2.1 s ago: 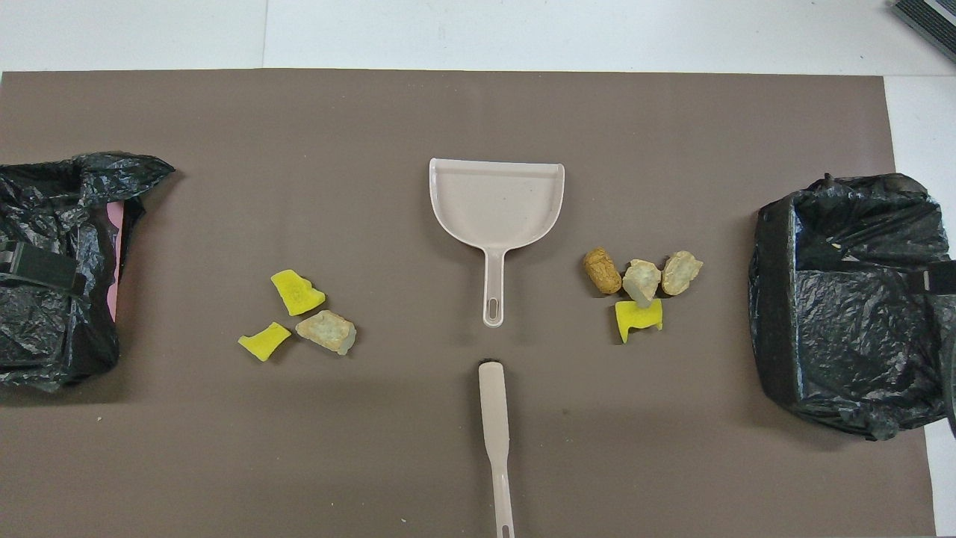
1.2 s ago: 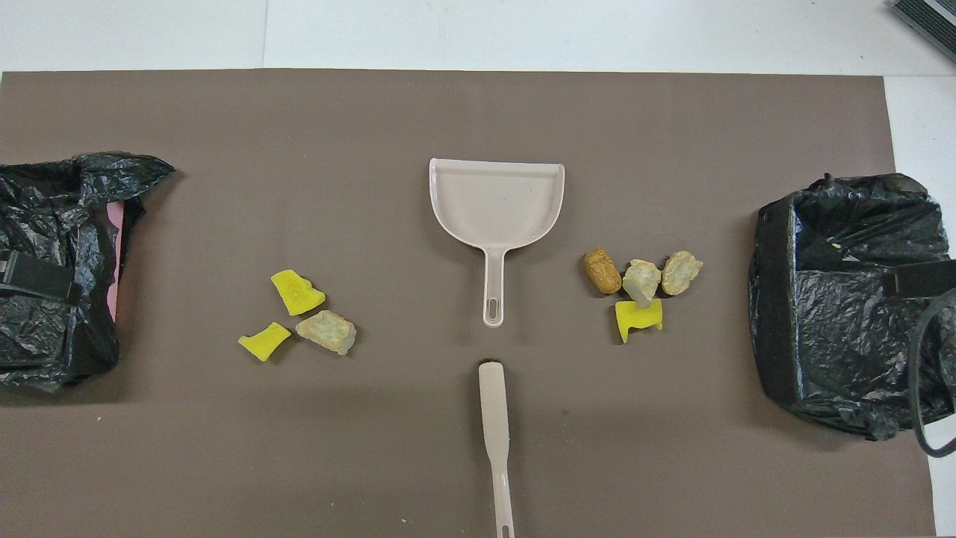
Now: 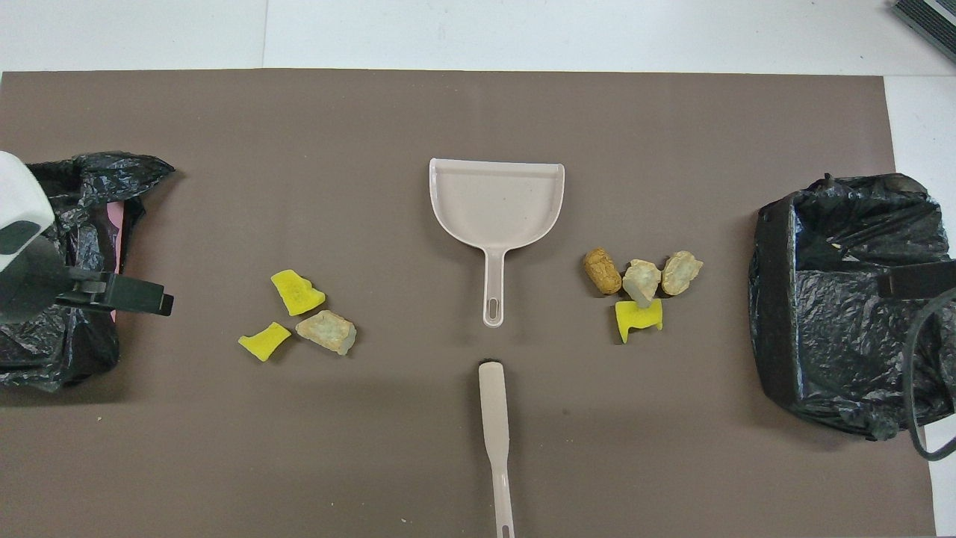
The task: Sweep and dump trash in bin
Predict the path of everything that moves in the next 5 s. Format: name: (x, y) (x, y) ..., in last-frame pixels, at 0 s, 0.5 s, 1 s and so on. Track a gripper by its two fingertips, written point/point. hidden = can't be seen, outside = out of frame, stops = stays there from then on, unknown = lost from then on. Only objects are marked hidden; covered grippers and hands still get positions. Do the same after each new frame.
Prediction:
beige hand brush: (496, 445) (496, 445) (496, 445) (496, 445) (496, 445) (496, 445) (469, 417) (385, 374) (313, 348) (223, 335) (241, 357)
robot's left gripper: (205, 300)/(138, 294) (308, 330)/(243, 320) (417, 402)/(353, 380) (499, 476)/(439, 462) (533, 505)/(475, 497) (517, 493)/(489, 490) (474, 453)/(458, 454) (399, 410)/(383, 414) (306, 357)/(289, 364) (241, 369)/(224, 377) (267, 388)/(251, 392)
robot's right gripper: outside/(893, 280) outside/(894, 282) outside/(893, 288) (909, 279)/(822, 288) (720, 250)/(653, 253) (645, 239)/(582, 236) (574, 243)/(515, 238) (567, 249)/(509, 244) (523, 262)/(466, 263) (522, 290)/(472, 295) (508, 287)/(490, 287)

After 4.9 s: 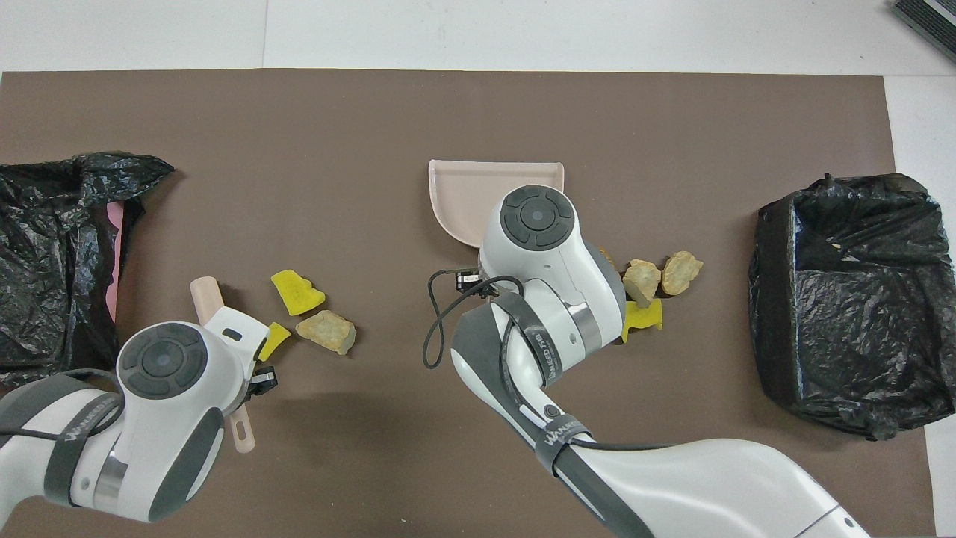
beige dustpan: (496, 217) (494, 205) (477, 243) (496, 278) (488, 329) (462, 345) (462, 344) (470, 329) (564, 269) (758, 244) (891, 257)
beige hand brush: (223, 360) (287, 352) (311, 354) (311, 356) (311, 357) (343, 369) (408, 378) (362, 341) (379, 366) (423, 413) (446, 443)
yellow sponge piece: (297, 291) (320, 293) (348, 297) (348, 297) (349, 297) (373, 293) (445, 301) (462, 285) (561, 220) (754, 192) (882, 211)
small yellow sponge piece: (264, 341) (321, 331) (347, 336) (347, 336) (347, 336) (376, 332) (458, 373) (466, 363) (542, 307) (720, 287) (851, 307)
large striped bread piece: (327, 332) (368, 322) (393, 329) (393, 329) (393, 329) (405, 327) (456, 340) (470, 324) (559, 266) (746, 242) (874, 262)
robot's left gripper: (247, 392)/(230, 398) (298, 386)/(282, 386) (319, 390)/(303, 389) (320, 390)/(304, 390) (323, 391)/(307, 392) (349, 405)/(333, 404) (413, 419)/(398, 417) (382, 378)/(366, 379) (374, 384)/(357, 388) (448, 450)/(432, 452) (465, 492)/(449, 494)
robot's right gripper: (511, 289)/(484, 290) (517, 272)/(498, 275) (547, 300)/(533, 314) (588, 288)/(584, 307) (578, 320)/(578, 340) (554, 348)/(552, 368) (556, 346)/(554, 365) (564, 338)/(561, 357) (656, 296)/(647, 316) (896, 279)/(883, 300) outside

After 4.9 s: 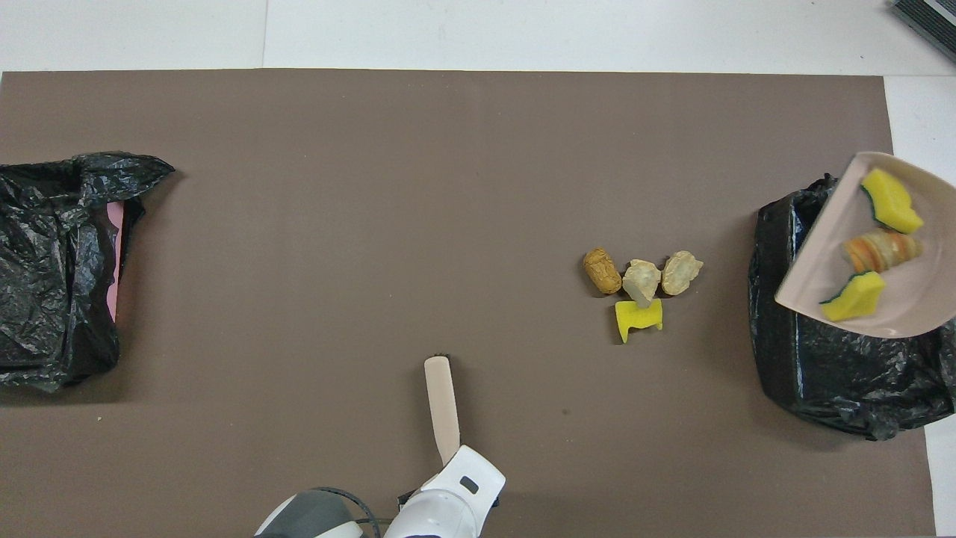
beige dustpan: (884, 250) (908, 277) (927, 300) (932, 299) (924, 315) (787, 251) (643, 192) (556, 162) (453, 176) (435, 193) (434, 197)
yellow sponge piece: (890, 200) (858, 239) (836, 274) (841, 271) (834, 252) (834, 250) hidden (834, 250) stops
small yellow sponge piece: (853, 297) (846, 332) (843, 358) (848, 359) (848, 359) (848, 359) hidden (848, 359) stops
large striped bread piece: (880, 251) (857, 292) (844, 318) (848, 318) (848, 318) (848, 318) hidden (848, 318) stops
robot's left gripper: (466, 489)/(451, 491) (466, 469)/(432, 475) (419, 368)/(358, 383) (308, 305)/(242, 312) (195, 254)/(123, 262) (179, 255)/(106, 262) (137, 249)/(57, 257) (130, 254)/(47, 258) (117, 253)/(34, 259) (117, 253)/(34, 259) (122, 244)/(39, 250)
robot's right gripper: outside outside outside outside outside (931, 285)/(916, 310) (687, 269)/(666, 281) (558, 247)/(537, 249) (449, 260)/(430, 258) (434, 273)/(414, 271) (452, 287)/(394, 284)

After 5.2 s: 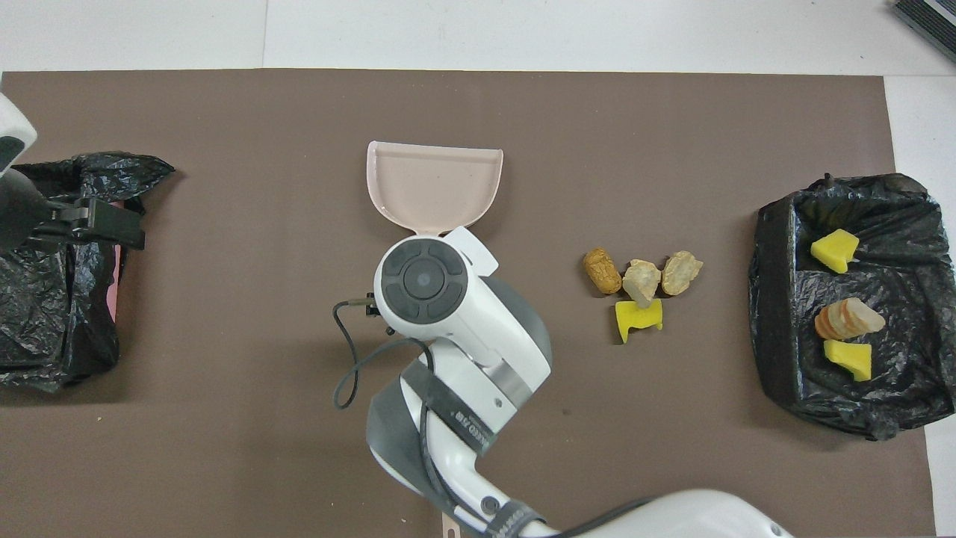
beige dustpan: (433, 199) (433, 199) (433, 199) (433, 199) (433, 199) (442, 196) (426, 181) (404, 214) (430, 257) (476, 334) (485, 344)
beige hand brush: (445, 448) (445, 448) (445, 448) (445, 448) (446, 448) (483, 417) (567, 377) (676, 299) (710, 285) (691, 306) (594, 327)
brown nugget: (602, 271) (602, 271) (602, 271) (602, 271) (602, 271) (602, 271) (602, 271) (602, 271) (602, 271) (602, 271) (541, 262)
pale bread chunk: (641, 281) (641, 281) (641, 281) (641, 281) (641, 281) (641, 281) (641, 281) (641, 281) (641, 281) (641, 281) (547, 288)
pale oval nugget: (681, 272) (681, 272) (681, 272) (681, 272) (681, 272) (681, 272) (681, 272) hidden (681, 272) (671, 289) (568, 311)
notched yellow sponge piece: (638, 317) (638, 317) (638, 317) (638, 317) (638, 317) (638, 317) (638, 317) (638, 317) (638, 317) (638, 317) (535, 373)
robot's left gripper: (138, 238)/(58, 242) (264, 220)/(195, 213) (386, 231)/(327, 217) (437, 258)/(382, 243) (444, 276)/(409, 269) (432, 276)/(414, 273) (391, 266)/(371, 261) (339, 292)/(322, 279) (370, 345)/(358, 328) (394, 388)/(388, 368) (395, 386)/(390, 367)
robot's right gripper: (455, 317)/(394, 317) (475, 462)/(411, 469) (484, 506)/(425, 514) (475, 511)/(444, 515) (465, 502)/(449, 505) (526, 471)/(510, 476) (649, 392)/(631, 396) (716, 335)/(699, 340) (747, 328)/(730, 332) (707, 353)/(691, 355) (609, 378)/(595, 380)

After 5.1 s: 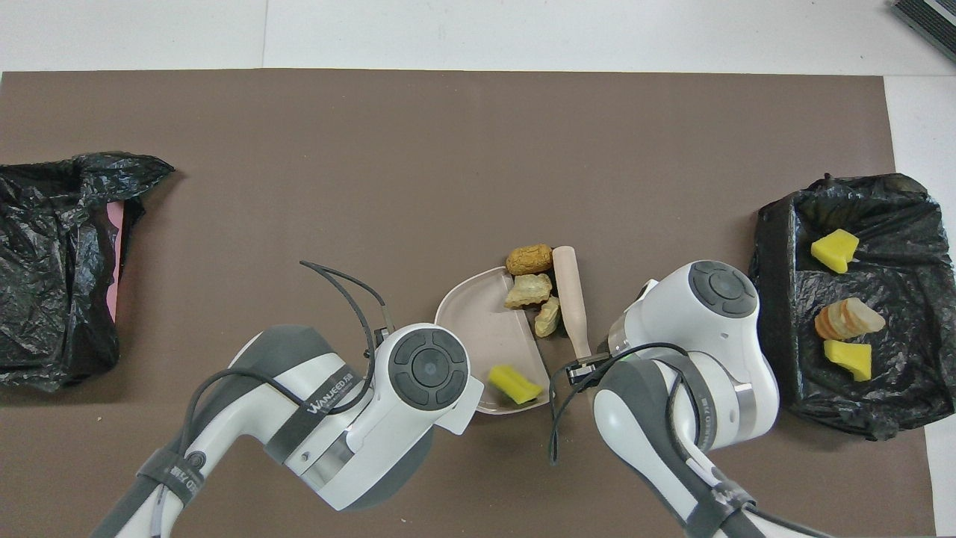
beige dustpan: (485, 344) (485, 342) (480, 324) (444, 306) (420, 290) (434, 292) (456, 297) (459, 302) stops
beige hand brush: (575, 330) (573, 320) (621, 270) (583, 229) (542, 241) (530, 270) (549, 289) (596, 270) (559, 297) (563, 324) (599, 348)
brown nugget: (529, 260) (521, 252) (493, 226) (488, 218) (488, 218) (501, 225) (525, 238) (535, 239) (520, 244) (498, 258) (487, 269)
pale bread chunk: (529, 290) (497, 298) (494, 279) (459, 261) (433, 245) (443, 251) (462, 261) (469, 262) (468, 264) (464, 271) (458, 278)
pale oval nugget: (548, 315) (534, 329) stops
notched yellow sponge piece: (514, 384) (493, 379) (490, 360) (457, 340) (435, 326) (451, 328) (474, 333) stops
robot's left gripper: (396, 387)/(390, 367) (402, 380)/(397, 360) (390, 366)/(383, 348) (348, 347)/(341, 329) (340, 337)/(333, 319) (361, 341)/(354, 323) (377, 339)/(371, 320) (371, 345)/(365, 326) (379, 351)/(373, 333) (385, 346)/(379, 328) (383, 339)/(378, 321)
robot's right gripper: (596, 381)/(582, 384) (581, 368)/(568, 371) (656, 309)/(641, 316) (603, 257)/(593, 268) (593, 290)/(582, 300) (557, 355)/(543, 363) (589, 349)/(573, 354) (634, 309)/(618, 312) (563, 358)/(548, 359) (534, 381)/(520, 380) (613, 402)/(597, 403)

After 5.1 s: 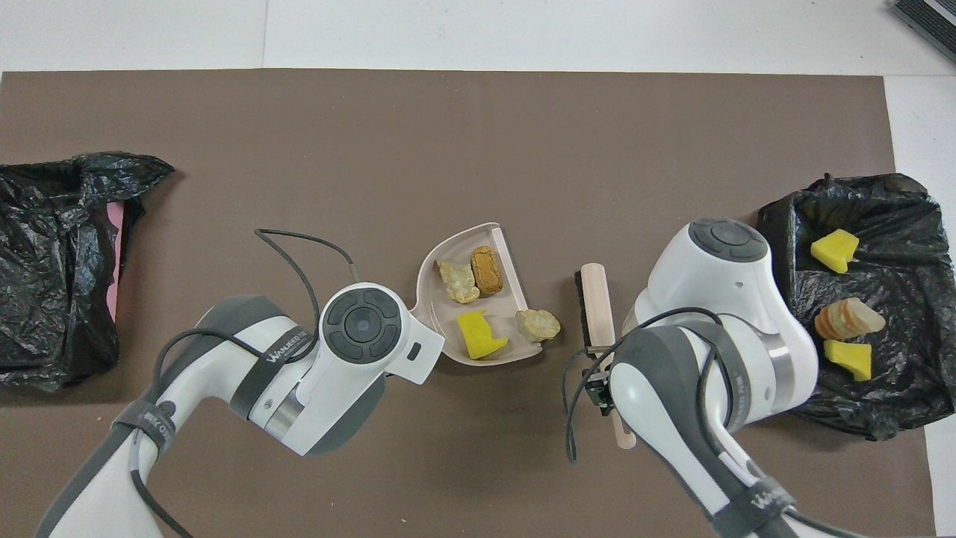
beige dustpan: (466, 299) (466, 299) (466, 299) (464, 298) (418, 267) (359, 226) (206, 211) (61, 255) (21, 276) (3, 291) hidden
beige hand brush: (605, 353) (592, 371) (568, 383) (567, 386) (550, 407) (526, 434) (512, 442) stops
brown nugget: (485, 271) (485, 271) (485, 271) (482, 269) (439, 238) (383, 196) (238, 179) (91, 219) (37, 243) (3, 259) (54, 253)
pale bread chunk: (457, 279) (457, 279) (457, 279) (452, 278) (408, 247) (350, 207) (203, 189) (53, 223) hidden hidden (30, 242)
pale oval nugget: (536, 324) (535, 325) (533, 327) (494, 319) (441, 287) (385, 249) (234, 237) (74, 282) (25, 304) (0, 320) (6, 289)
notched yellow sponge piece: (480, 335) (480, 335) (480, 335) (462, 331) (412, 302) (353, 264) (200, 252) (37, 288) hidden hidden hidden
robot's left gripper: (381, 338)/(376, 320) (379, 337)/(374, 318) (380, 337)/(375, 318) (375, 334)/(371, 316) (308, 290)/(304, 271) (194, 252)/(191, 230) (71, 250)/(69, 228) outside outside outside outside
robot's right gripper: (624, 408)/(608, 409) (615, 439)/(600, 440) (554, 434)/(539, 435) (580, 450)/(563, 450) (573, 509)/(554, 510) (525, 507)/(509, 506) (522, 506)/(506, 506) (545, 451)/(487, 448) (635, 330)/(572, 327) (791, 259)/(719, 253) outside/(884, 241)

